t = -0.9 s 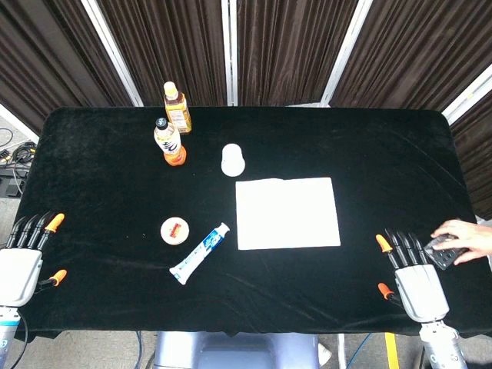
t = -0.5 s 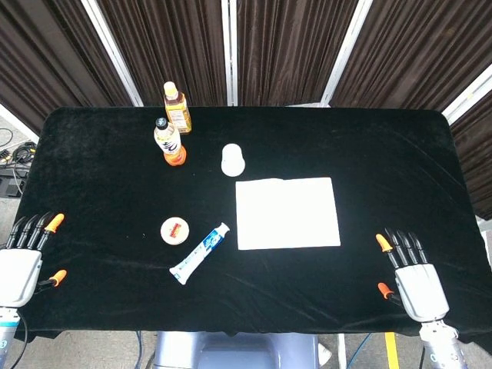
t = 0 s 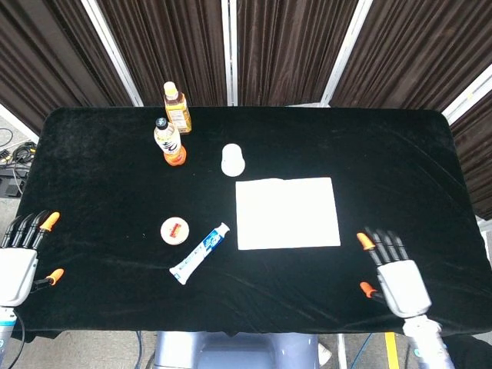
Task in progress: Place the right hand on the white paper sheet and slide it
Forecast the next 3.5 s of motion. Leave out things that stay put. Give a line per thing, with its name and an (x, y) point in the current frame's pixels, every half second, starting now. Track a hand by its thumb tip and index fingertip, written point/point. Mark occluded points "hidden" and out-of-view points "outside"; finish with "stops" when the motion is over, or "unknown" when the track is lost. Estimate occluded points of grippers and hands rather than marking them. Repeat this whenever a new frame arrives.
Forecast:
white notebook with orange cover: (288, 214) (288, 214) (288, 214) (288, 214) (288, 214) (291, 206) (305, 200) (314, 197)
left robot hand: (62, 271)/(58, 214) (59, 268)/(54, 211) (56, 265)/(49, 208) (54, 263)/(45, 206) (53, 262)/(45, 204) (56, 262)/(49, 205) (59, 264)/(54, 207) (61, 266)/(56, 209)
right robot hand: (362, 283)/(358, 234) (297, 275)/(291, 234) (268, 266)/(262, 225) (261, 260)/(257, 218) (258, 252)/(258, 211) (262, 238)/(261, 204) (284, 230)/(287, 194) (300, 226)/(306, 188)

